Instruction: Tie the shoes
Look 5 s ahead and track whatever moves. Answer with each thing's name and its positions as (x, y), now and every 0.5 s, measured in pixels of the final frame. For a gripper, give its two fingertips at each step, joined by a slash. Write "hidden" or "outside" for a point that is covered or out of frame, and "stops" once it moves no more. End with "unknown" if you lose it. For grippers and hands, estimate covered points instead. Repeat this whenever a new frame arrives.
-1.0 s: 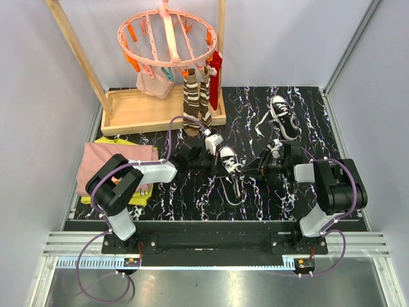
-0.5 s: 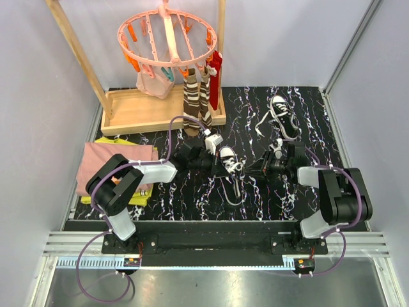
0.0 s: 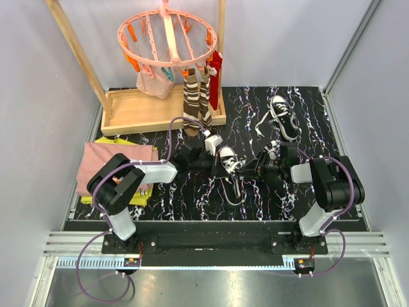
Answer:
white shoelace: (233, 166) (231, 166) (230, 167) (229, 167) (230, 167) (230, 167) (229, 167) (226, 168) stops
robot's left gripper: (229, 175)/(229, 175) (229, 175)/(229, 175) (228, 175)/(228, 175) (221, 177)/(221, 177) (221, 178)/(223, 179) (224, 181)/(224, 181) (220, 178)/(220, 178) (215, 183)/(215, 183) (213, 184)/(213, 184) stops
robot's right gripper: (239, 170)/(240, 173) (237, 162)/(239, 166) (238, 165)/(238, 165) (239, 162)/(239, 162) (241, 163)/(241, 163) (241, 163)/(241, 163) (240, 163)/(240, 163) (238, 162)/(238, 162) (235, 164)/(238, 162) (239, 158)/(245, 156) (234, 160)/(238, 162)

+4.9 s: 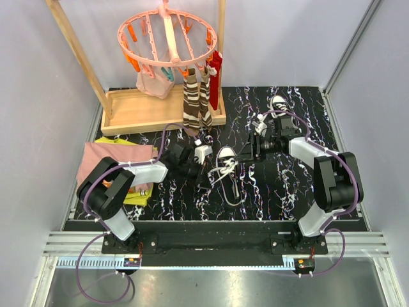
robot's left gripper: (211, 187)/(212, 187) (212, 174)/(218, 178) (219, 166)/(224, 170) (223, 169)/(228, 173) (224, 171)/(224, 171) (221, 170)/(221, 170) (217, 172)/(217, 172) (215, 171)/(215, 171) (214, 169)/(214, 169) (206, 147)/(216, 158) (157, 133)/(174, 141)
robot's right gripper: (235, 159)/(240, 161) (234, 161)/(235, 162) (235, 161)/(235, 161) (236, 162)/(236, 162) (237, 162)/(237, 162) (240, 163)/(240, 163) (244, 164)/(244, 164) (246, 165)/(246, 165) (247, 166)/(247, 166) (244, 151)/(254, 151) (257, 147)/(273, 143)

